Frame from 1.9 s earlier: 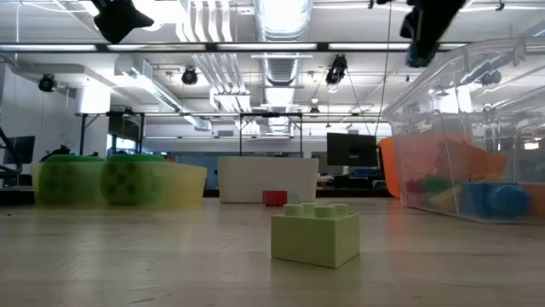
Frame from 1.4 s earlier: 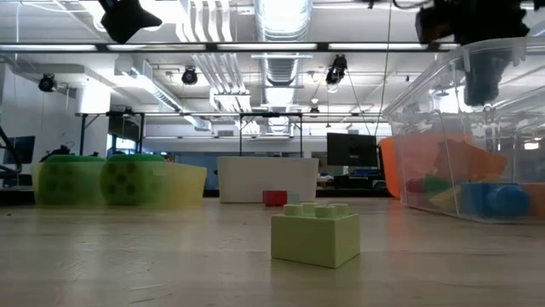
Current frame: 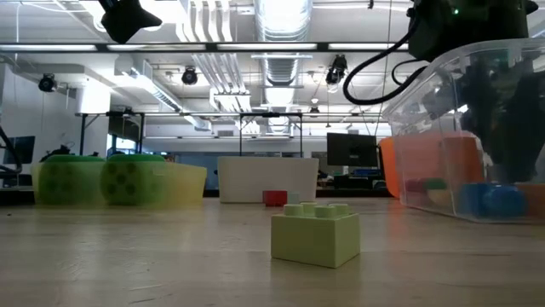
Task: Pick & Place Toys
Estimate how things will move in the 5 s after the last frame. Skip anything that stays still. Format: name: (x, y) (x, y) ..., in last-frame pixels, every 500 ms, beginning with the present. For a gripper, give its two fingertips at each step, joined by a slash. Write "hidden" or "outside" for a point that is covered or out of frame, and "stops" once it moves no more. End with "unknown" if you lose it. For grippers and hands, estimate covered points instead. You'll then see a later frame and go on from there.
robot's left gripper: (160, 24)/outside (160, 24)/outside (160, 24)/outside (166, 20)/outside (184, 12)/outside (145, 38)/outside (72, 24)/outside outside outside outside outside
robot's right gripper: (518, 181)/(509, 180) (515, 181)/(506, 180) (529, 179)/(510, 180) (530, 176)/(508, 177) (509, 121)/(489, 130) (495, 74)/(475, 87) (480, 71)/(466, 88) (462, 77)/(452, 90) (460, 77)/(449, 89) (456, 74)/(446, 89) (455, 74)/(445, 89)

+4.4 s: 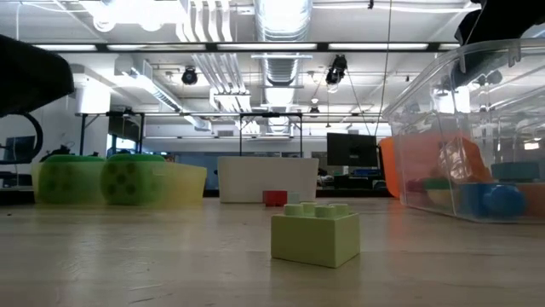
robot's right gripper: (457, 76)/(447, 90) (455, 73)/(445, 88) (452, 67)/(438, 83) (412, 13)/(405, 34) outside outside outside outside outside outside outside

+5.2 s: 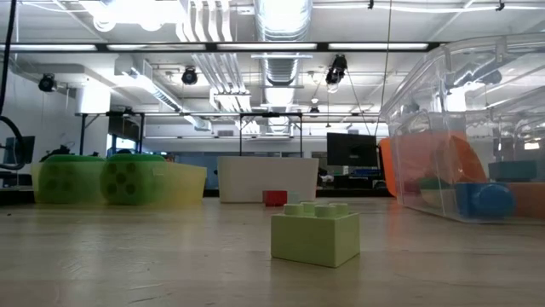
large red toy block: hidden (342, 3) (462, 58) (504, 115) (519, 133) (519, 153) (519, 157) (518, 161) stops
robot's left gripper: outside (228, 19)/outside (202, 65)/(199, 37) (195, 70)/(189, 46) (195, 70)/(190, 46) (197, 69)/(194, 48) (196, 70)/(194, 48) (196, 70)/(194, 48) (198, 70)/(198, 49) (158, 34)/outside (29, 7)/outside
robot's right gripper: outside outside (443, 64)/(444, 71) (476, 126)/(476, 130) (504, 146)/(496, 151) (506, 166)/(496, 170) (504, 165)/(494, 169) (512, 158)/(494, 168) (510, 140)/(487, 154) (490, 97)/(470, 110) (434, 54)/(439, 78)

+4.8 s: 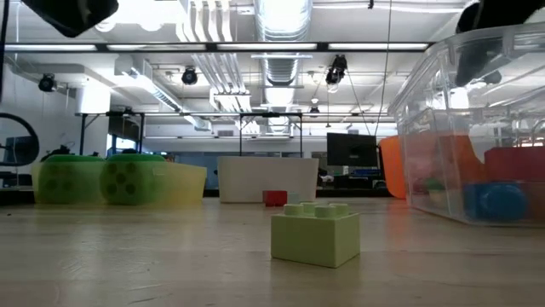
robot's left gripper: (83, 29)/outside outside outside outside outside outside outside outside outside outside outside
robot's right gripper: (467, 72)/(458, 87) (395, 44)/(408, 76) (387, 48)/(402, 78) (387, 48)/(402, 79) (389, 47)/(402, 79) (390, 45)/(404, 78) (393, 42)/(404, 77) (393, 42)/(404, 77) (401, 42)/(406, 76) (420, 50)/(427, 79) (421, 41)/(428, 75)

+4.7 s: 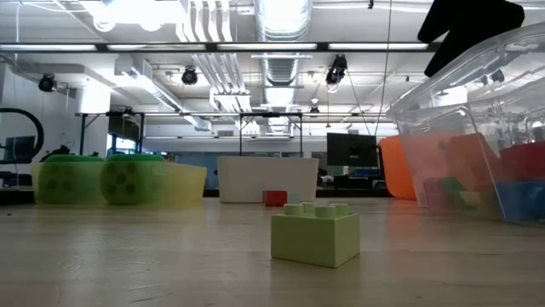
large red toy block: (525, 161) (530, 163) (535, 164) stops
robot's right gripper: (425, 46)/(431, 78) outside/(415, 45) outside outside/(397, 3) outside/(403, 1) outside outside/(405, 1) outside/(404, 1) outside/(394, 12) outside outside

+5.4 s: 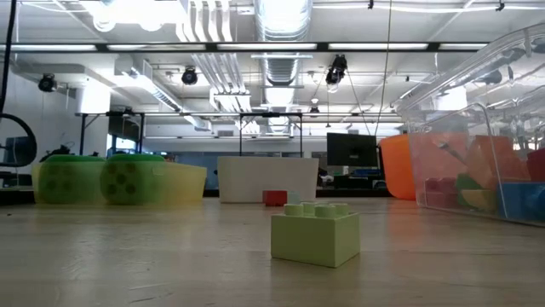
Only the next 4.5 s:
green toy block: hidden hidden hidden hidden hidden hidden (480, 14) (496, 63) (488, 86) (516, 118)
robot's left gripper: outside outside outside outside outside outside (188, 13)/outside (199, 34)/outside (202, 34)/(215, 34) (203, 51)/(200, 4)
robot's right gripper: outside outside outside outside outside outside (477, 11)/(470, 18) (503, 71)/(495, 80) (493, 97)/(487, 105) (529, 131)/(519, 136)

